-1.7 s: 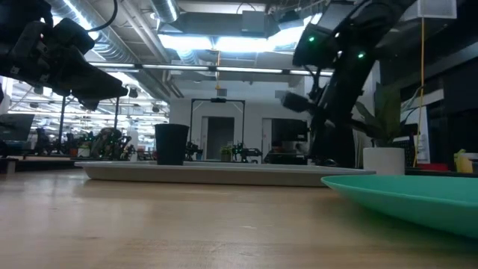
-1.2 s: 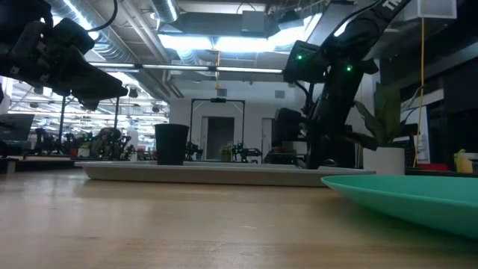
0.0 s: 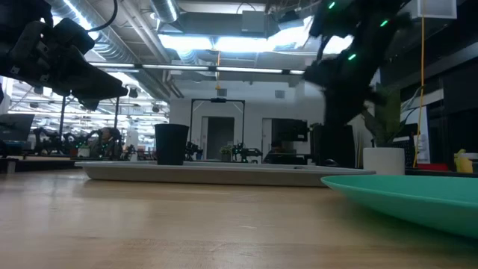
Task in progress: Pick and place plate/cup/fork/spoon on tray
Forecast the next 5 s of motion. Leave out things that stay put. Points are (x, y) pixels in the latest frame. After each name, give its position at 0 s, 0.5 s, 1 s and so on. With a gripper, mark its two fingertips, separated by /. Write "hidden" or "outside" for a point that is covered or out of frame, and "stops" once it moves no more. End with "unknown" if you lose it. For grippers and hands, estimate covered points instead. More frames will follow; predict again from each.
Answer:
green plate: (463, 205) (463, 205) (463, 205) (465, 205) (471, 207) (470, 207) (466, 207) (452, 209) (437, 211) (384, 191) (335, 174)
robot's right gripper: (317, 136)/(322, 137) (386, 139)/(384, 140) (423, 174)/(419, 174) (430, 182)/(426, 185) (435, 179)/(430, 182) (433, 178)/(428, 181) (443, 191)/(437, 195) (438, 203)/(434, 206) (406, 190)/(406, 191) (366, 136)/(365, 137) (300, 85)/(300, 86)

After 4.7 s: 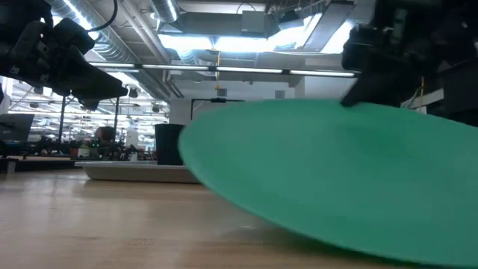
green plate: (362, 183) (316, 167) (270, 151) (242, 142) (241, 144) (238, 148) (236, 154) (228, 161) (232, 166) stops
robot's right gripper: (337, 112)/(337, 114) (289, 85)/(289, 86) (283, 111)/(283, 112) (285, 120)/(285, 120) (284, 120)/(284, 121) (281, 129)/(282, 130) (279, 139)/(280, 140) (278, 137)/(281, 141) (275, 129)/(277, 133) (298, 50)/(294, 55) (341, 39)/(336, 43)

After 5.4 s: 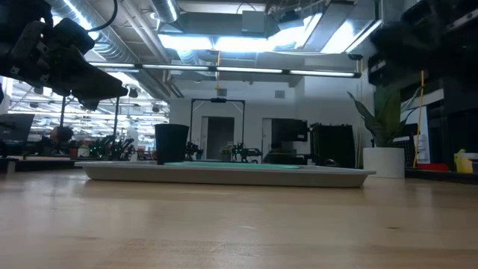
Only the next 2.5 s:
robot's right gripper: (368, 44)/(362, 48) (395, 6)/(388, 11) outside (398, 19)/(391, 25) (394, 50)/(388, 55) (404, 48)/(397, 54)

